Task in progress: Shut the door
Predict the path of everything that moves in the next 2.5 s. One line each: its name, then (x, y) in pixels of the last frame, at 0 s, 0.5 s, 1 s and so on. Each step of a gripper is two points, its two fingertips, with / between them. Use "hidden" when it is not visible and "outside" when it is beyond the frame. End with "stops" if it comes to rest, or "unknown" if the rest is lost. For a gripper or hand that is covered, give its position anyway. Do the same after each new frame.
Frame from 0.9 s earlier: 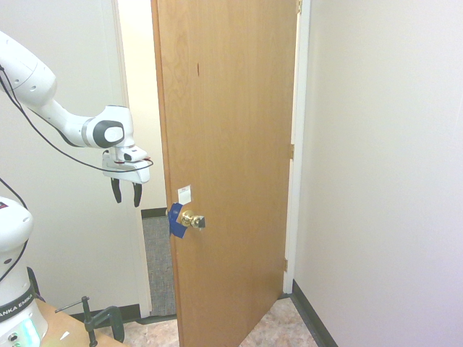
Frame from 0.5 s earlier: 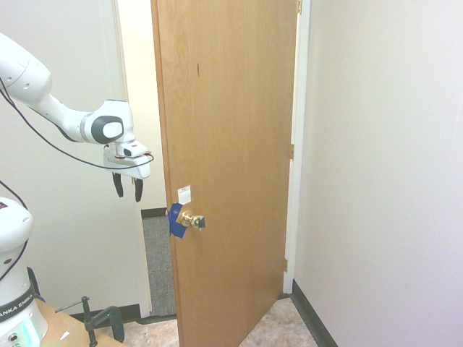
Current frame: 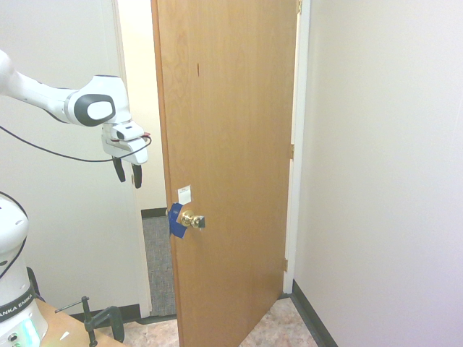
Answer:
wooden door: (227, 163) (227, 163) (227, 163) (224, 163) (213, 160) (210, 152)
white robot gripper with black fingers: (123, 181)/(137, 187) (145, 185)/(156, 194) (166, 188)/(175, 201) (187, 186)/(195, 199) (173, 166)/(186, 174) (162, 163)/(176, 168)

